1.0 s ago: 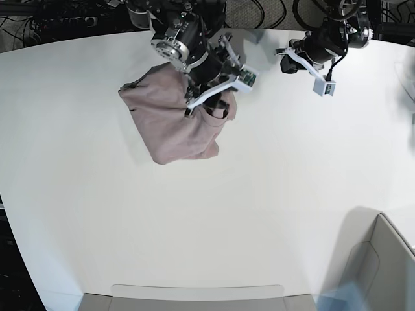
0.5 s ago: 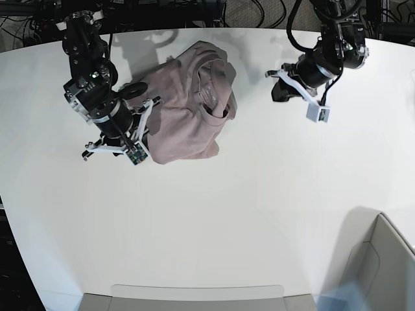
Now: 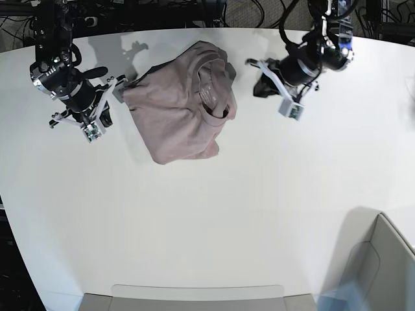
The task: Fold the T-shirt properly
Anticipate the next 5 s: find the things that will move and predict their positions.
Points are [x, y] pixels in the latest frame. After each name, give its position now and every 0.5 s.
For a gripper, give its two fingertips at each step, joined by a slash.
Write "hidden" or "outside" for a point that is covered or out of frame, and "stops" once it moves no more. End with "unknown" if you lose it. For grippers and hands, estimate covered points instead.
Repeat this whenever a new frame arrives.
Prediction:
pink T-shirt: [183, 105] [183, 105] [201, 120] [220, 135] [227, 144] [297, 154] [314, 150] stops
robot's left gripper: [252, 83]/[252, 83] [188, 57]/[187, 57] [199, 71]/[198, 71] [258, 132]/[257, 131] [205, 126]/[204, 126] [290, 132]/[289, 131] [308, 140]/[307, 140] [312, 63]/[312, 63] outside outside outside
robot's right gripper: [107, 124]/[106, 125] [90, 124]/[90, 124] [75, 123]/[74, 123] [67, 114]/[67, 114] [69, 104]/[69, 105] [72, 100]/[72, 100] [86, 89]/[85, 89] [75, 24]/[75, 24] outside outside outside

